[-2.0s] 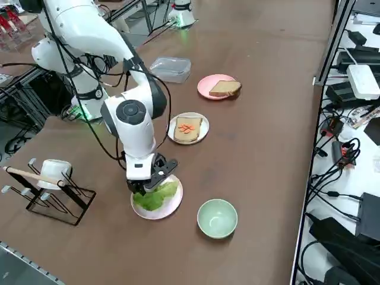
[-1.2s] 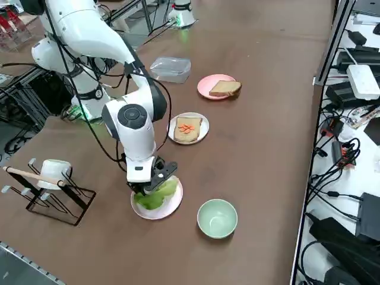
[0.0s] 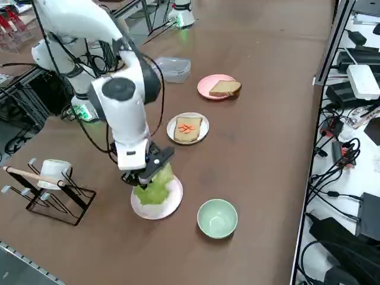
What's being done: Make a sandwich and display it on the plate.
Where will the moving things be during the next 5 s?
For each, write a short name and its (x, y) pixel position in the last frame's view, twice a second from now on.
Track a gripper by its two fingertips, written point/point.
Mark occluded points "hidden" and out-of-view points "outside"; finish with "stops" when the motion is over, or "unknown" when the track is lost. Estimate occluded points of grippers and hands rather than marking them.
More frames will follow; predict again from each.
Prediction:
green lettuce leaf: (154, 186) (165, 158) (177, 129) (184, 116) (189, 117) (188, 120) (187, 123) (187, 124) stops
gripper: (145, 185)/(147, 183) (157, 145)/(158, 144) (173, 121)/(174, 120) (183, 113)/(183, 112) (185, 116)/(186, 115) (186, 118)/(186, 117) (184, 121)/(184, 120) (183, 123)/(183, 122) (181, 126)/(181, 125) (179, 129)/(181, 122) (179, 128)/(182, 115)

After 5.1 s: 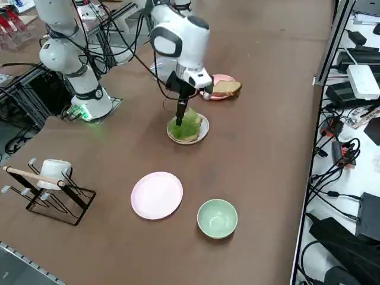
gripper: (179, 124)/(182, 111) (189, 102)/(192, 89) (209, 83)/(213, 68) (234, 76)/(235, 63) (248, 78)/(242, 65) (248, 85)/(239, 74) (247, 90)/(235, 79) (244, 93)/(233, 81) (242, 95)/(231, 84) stops

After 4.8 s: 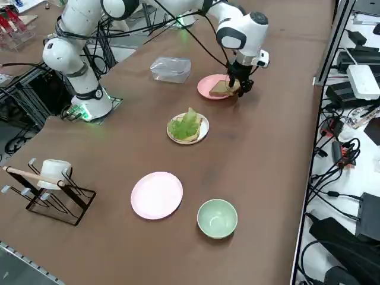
plain bread slice: (224, 88) (223, 88) (223, 88) (222, 88) (222, 88) (221, 88) (221, 88) (222, 86) (224, 83) (223, 81) (215, 84)
gripper: (241, 96)/(232, 86) (240, 96)/(232, 87) (237, 96)/(230, 88) (236, 94)/(231, 89) (235, 94)/(231, 89) (233, 92)/(231, 90) (232, 91)/(231, 90) (233, 85)/(232, 83) (234, 76)/(233, 75) (228, 77)/(228, 76) (219, 83)/(219, 82)

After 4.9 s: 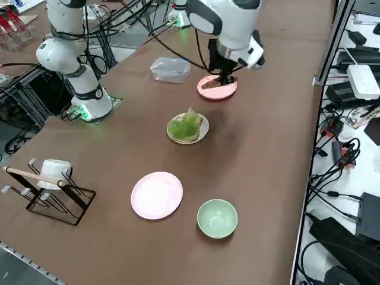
plain bread slice: (218, 83) (208, 89) (198, 95) (193, 102) (189, 107) (187, 111) (186, 114) (185, 117) (185, 118) stops
gripper: (222, 82)/(222, 80) (208, 90)/(208, 88) (195, 100)/(195, 98) (186, 107)/(187, 105) (181, 112)/(182, 110) (181, 117)/(181, 115) (180, 120)/(180, 118) (177, 125)/(177, 124) (177, 128)/(177, 126) (178, 131)/(179, 127) (178, 134)/(179, 122)

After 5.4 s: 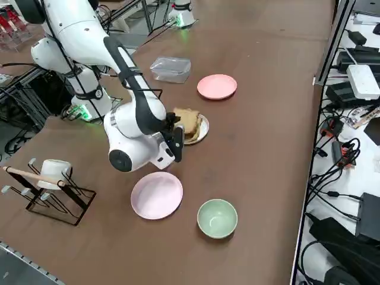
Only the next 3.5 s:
gripper: (178, 139)/(179, 118) (180, 142)/(180, 120) (184, 137)/(182, 113) (193, 113)/(193, 87) (200, 92)/(203, 67) (209, 65)/(212, 45) (196, 38)/(203, 23) (183, 32)/(194, 19)

